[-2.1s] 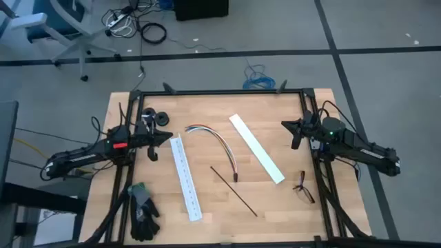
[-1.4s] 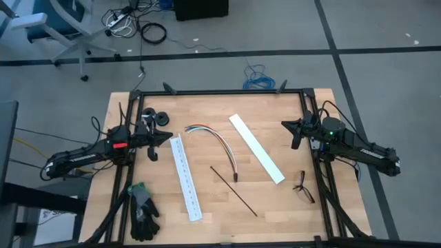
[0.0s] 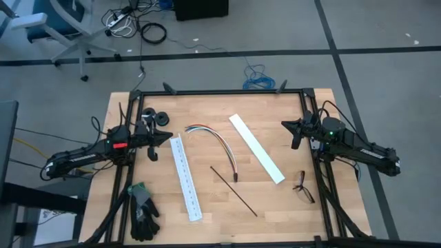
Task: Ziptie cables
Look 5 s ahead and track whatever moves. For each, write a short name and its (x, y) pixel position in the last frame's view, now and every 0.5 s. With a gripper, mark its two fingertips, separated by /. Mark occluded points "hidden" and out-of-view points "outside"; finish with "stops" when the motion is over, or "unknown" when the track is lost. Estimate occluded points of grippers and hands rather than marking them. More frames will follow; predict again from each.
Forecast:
robot's left gripper: (173, 134)/(173, 135) (173, 134)/(173, 135) (173, 134)/(173, 135) (173, 134)/(173, 135) (172, 133)/(172, 134) (172, 132)/(172, 133) (172, 132)/(172, 133) (180, 128)/(180, 130) (198, 134)/(198, 142) (210, 152)/(208, 159) (215, 160)/(212, 165)

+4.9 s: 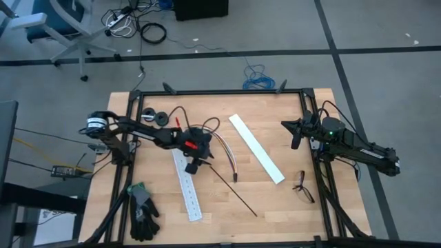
black zip tie: (234, 191) (234, 191) (237, 185) (236, 182) (236, 182) (236, 182) (235, 181) (237, 177) stops
robot's left gripper: (214, 159)/(212, 165) (215, 166)/(213, 171) (212, 168)/(212, 169) (211, 161)/(211, 161) (211, 162)/(211, 163) (212, 158)/(210, 164) (213, 157)/(211, 161) (210, 159)/(210, 160) stops

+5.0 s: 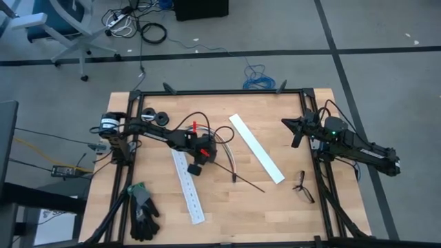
robot's left gripper: (209, 158)/(208, 161) (207, 155)/(207, 155) (209, 155)/(209, 155) (198, 150)/(198, 150) (194, 149)/(194, 149) (191, 145)/(191, 145) (185, 149)/(185, 149) stops
robot's right gripper: (282, 120)/(282, 120) (282, 119)/(282, 119) (282, 119)/(282, 119) (282, 119)/(282, 119) (276, 123)/(276, 123) (240, 147)/(240, 147) (222, 157)/(222, 157) (208, 162)/(209, 157) (210, 161)/(212, 157) (214, 159)/(214, 158) (211, 155)/(211, 155)

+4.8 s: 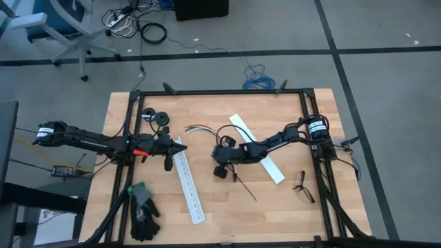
black zip tie: (236, 176) (232, 170) (230, 165) (228, 161) (222, 157) stops
robot's left gripper: (187, 148)/(187, 148) (188, 146)/(188, 147) (189, 146)/(189, 147) (196, 142)/(196, 147) (205, 143)/(206, 148) (205, 143)/(206, 148) (203, 130)/(204, 134) (201, 125)/(203, 130) (201, 128)/(203, 133) stops
robot's right gripper: (213, 157)/(213, 157) (211, 150)/(211, 150) (226, 143)/(226, 143) (231, 141)/(231, 141) (233, 136)/(233, 136) (260, 150)/(260, 150) (245, 137)/(245, 137) (226, 138)/(228, 137) (224, 137)/(227, 136) (222, 136)/(225, 135) (217, 138)/(217, 138)

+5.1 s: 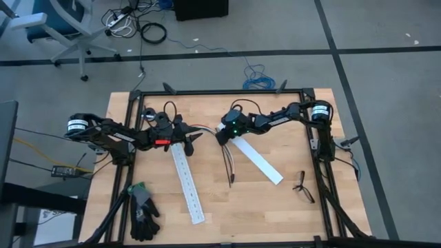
robot's left gripper: (201, 129)/(203, 133) (201, 129)/(203, 133) (203, 129)/(204, 134) (209, 130)/(210, 135) (211, 139)/(211, 143) (206, 136)/(207, 140) (206, 133)/(206, 137) (208, 134)/(208, 138) stops

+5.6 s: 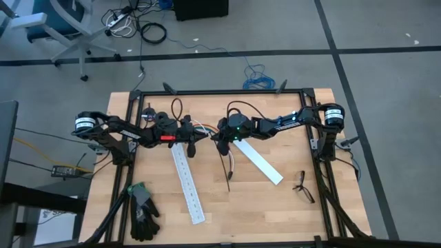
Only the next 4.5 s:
black zip tie: (223, 162) (222, 159) (222, 158) (220, 158) (215, 155) (211, 152) (212, 150) (215, 150) (214, 152) (212, 154)
robot's right gripper: (210, 138)/(210, 138) (211, 134)/(211, 134) (212, 135)/(212, 135) (212, 135)/(212, 135) (206, 133)/(206, 133) (204, 131)/(204, 131) (203, 130)/(203, 130) (203, 129)/(203, 129) (205, 128)/(206, 124) (224, 127)/(225, 122)

